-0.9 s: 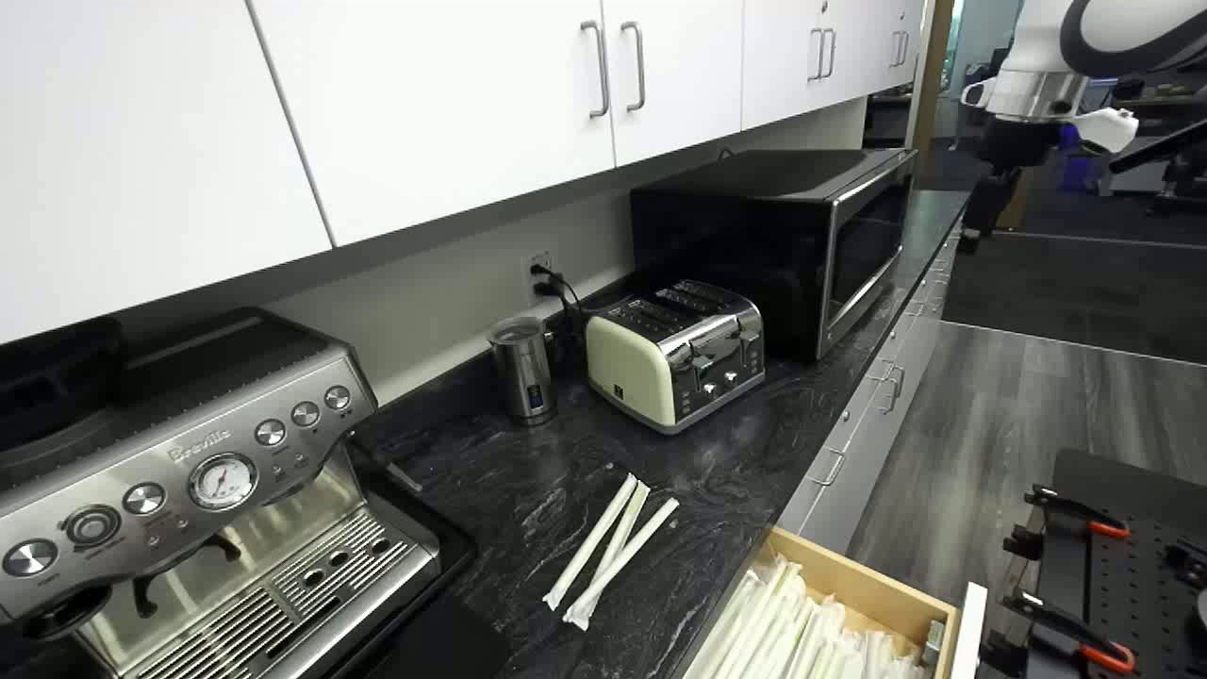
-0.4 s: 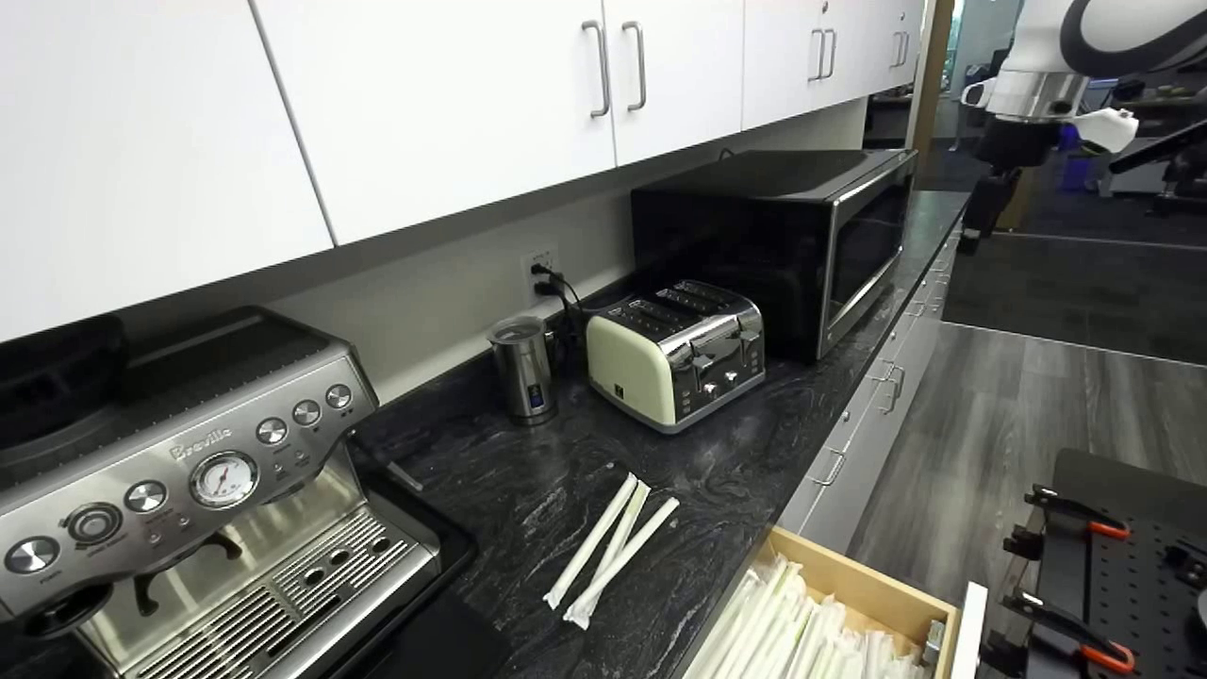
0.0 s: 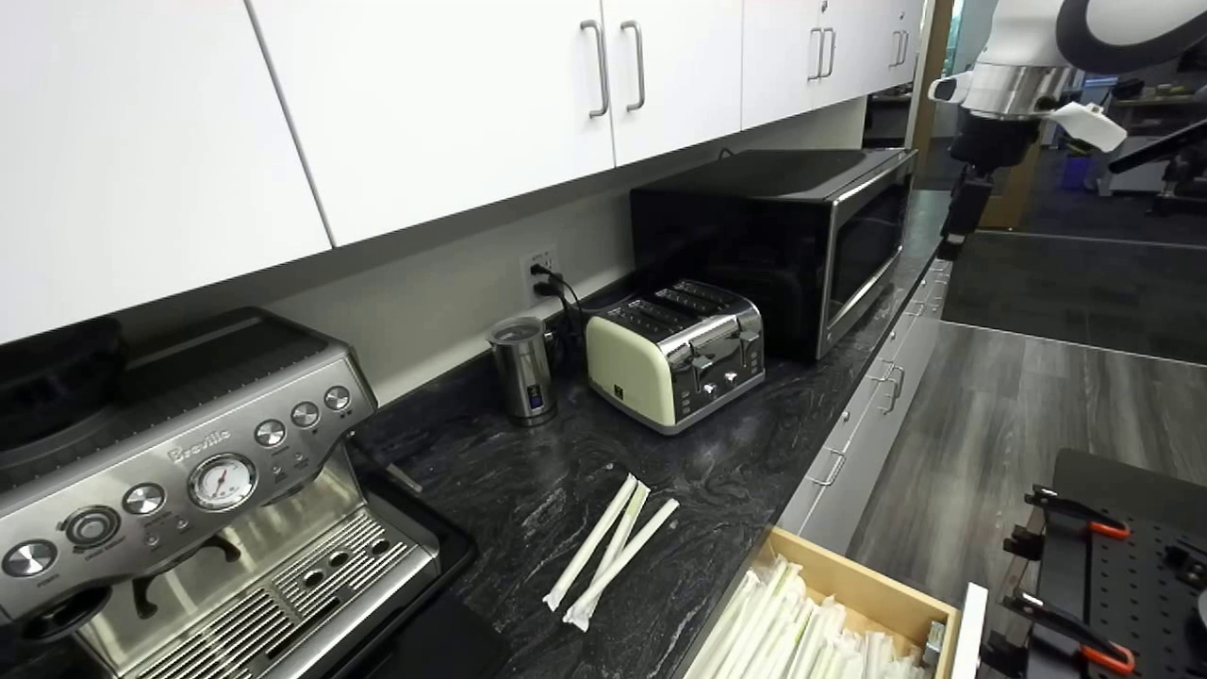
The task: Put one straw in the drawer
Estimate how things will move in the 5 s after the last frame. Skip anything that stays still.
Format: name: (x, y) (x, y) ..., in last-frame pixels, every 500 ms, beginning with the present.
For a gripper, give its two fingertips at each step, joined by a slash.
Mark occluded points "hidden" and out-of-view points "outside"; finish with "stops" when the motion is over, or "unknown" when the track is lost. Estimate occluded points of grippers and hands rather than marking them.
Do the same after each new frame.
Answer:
gripper: (947, 236)/(946, 257) (891, 271)/(916, 306) (875, 270)/(908, 307) (762, 318)/(812, 364) (686, 398)/(745, 440) (679, 405)/(739, 447) (667, 458)/(725, 493) (643, 502)/(685, 528) (629, 523)/(665, 547) (622, 536)/(650, 556) (625, 543)/(631, 547)

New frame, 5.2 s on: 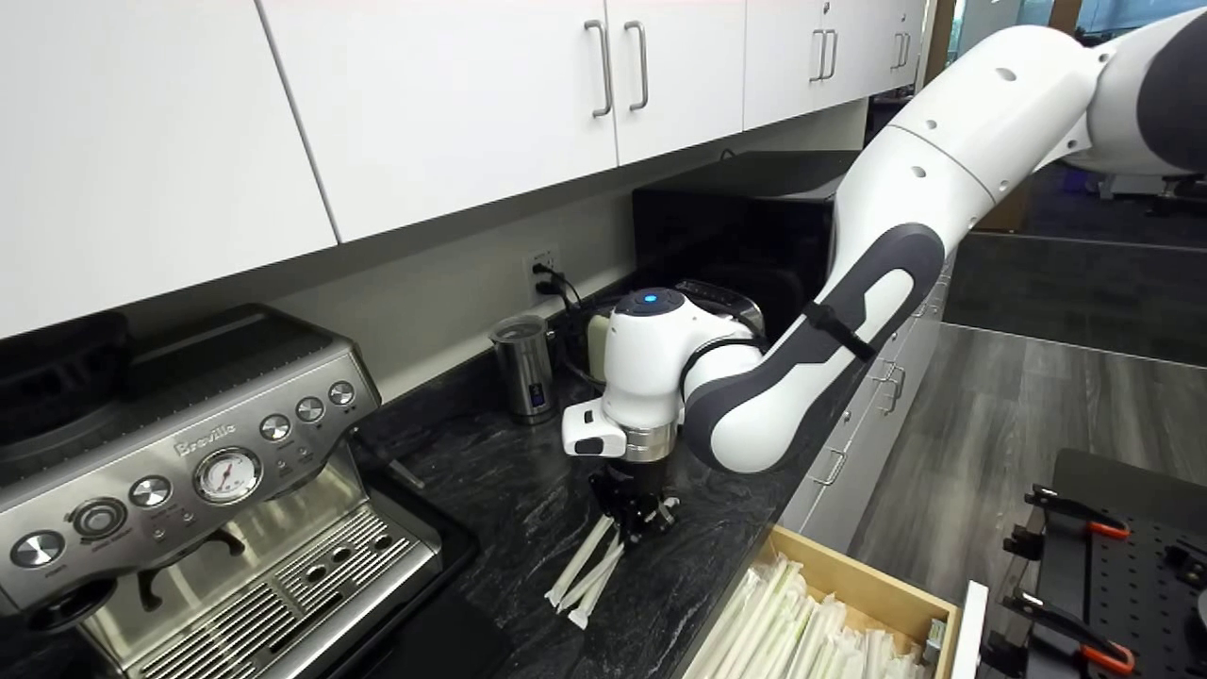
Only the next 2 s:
paper-wrapped straw: (615, 555) (629, 546) (673, 570) (720, 597) (760, 621)
gripper: (625, 544)/(627, 545) (636, 533)/(638, 533) (737, 555)/(738, 556) (817, 565)/(828, 572) (802, 529)/(865, 568)

